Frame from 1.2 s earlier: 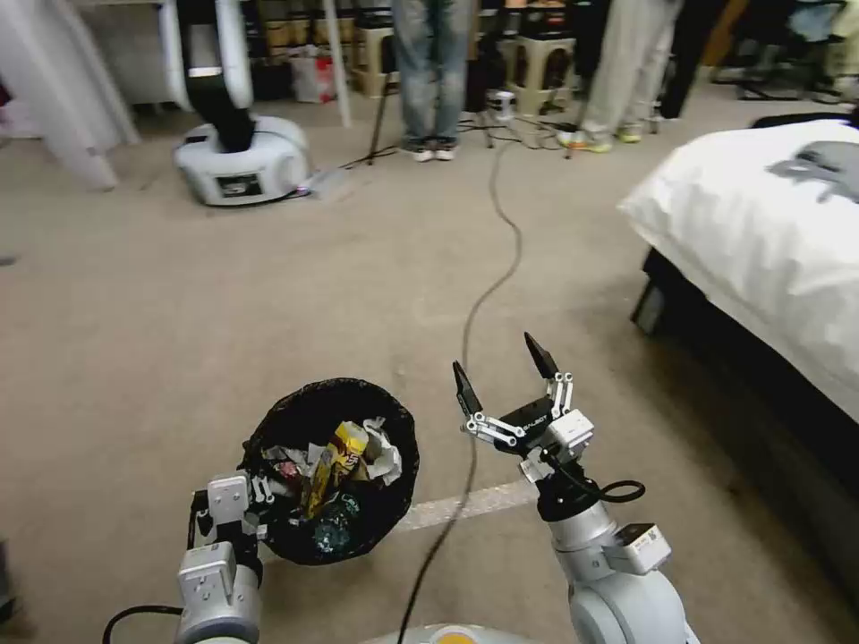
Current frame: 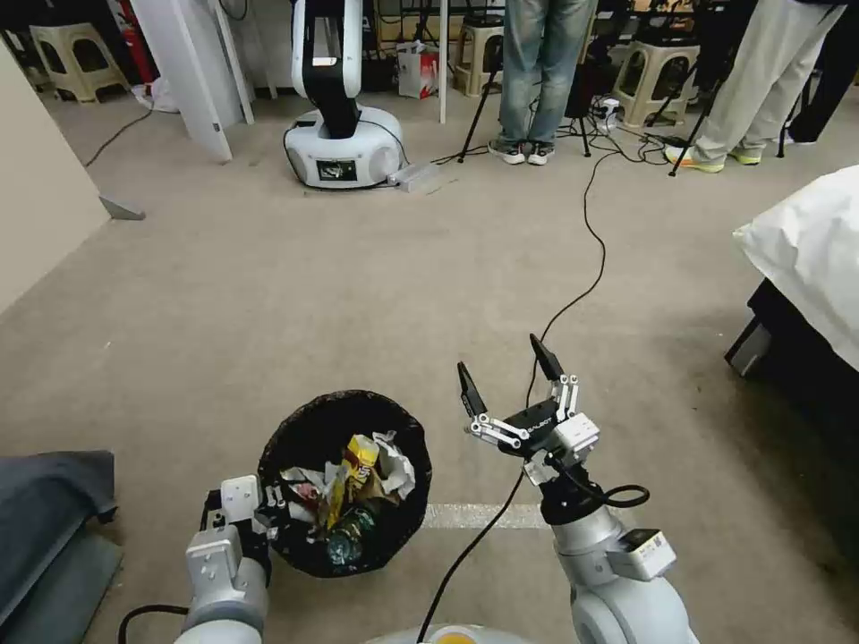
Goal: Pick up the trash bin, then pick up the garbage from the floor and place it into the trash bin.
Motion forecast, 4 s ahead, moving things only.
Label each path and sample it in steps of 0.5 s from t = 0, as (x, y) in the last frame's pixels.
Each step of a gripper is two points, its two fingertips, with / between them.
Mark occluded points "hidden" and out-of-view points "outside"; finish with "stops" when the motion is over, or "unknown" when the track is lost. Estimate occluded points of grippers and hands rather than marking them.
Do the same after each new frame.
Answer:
trash bin with black liner: (344, 483) (352, 476) (356, 472) (354, 467) (349, 461) (344, 457) stops
robot's left gripper: (267, 468)/(268, 468) (294, 463)/(294, 463) (288, 466)/(288, 466) (289, 464)/(289, 464) (285, 462)/(286, 462) (272, 452)/(306, 440) (253, 438)/(310, 418) (234, 407)/(304, 401) (237, 435)/(312, 435)
robot's right gripper: (531, 339)/(462, 368) (526, 345)/(457, 375) (510, 351)/(443, 383) (501, 355)/(434, 388) (497, 357)/(430, 392) (489, 362)/(423, 399) (484, 365)/(417, 404) (523, 356)/(457, 377) (547, 359)/(480, 371)

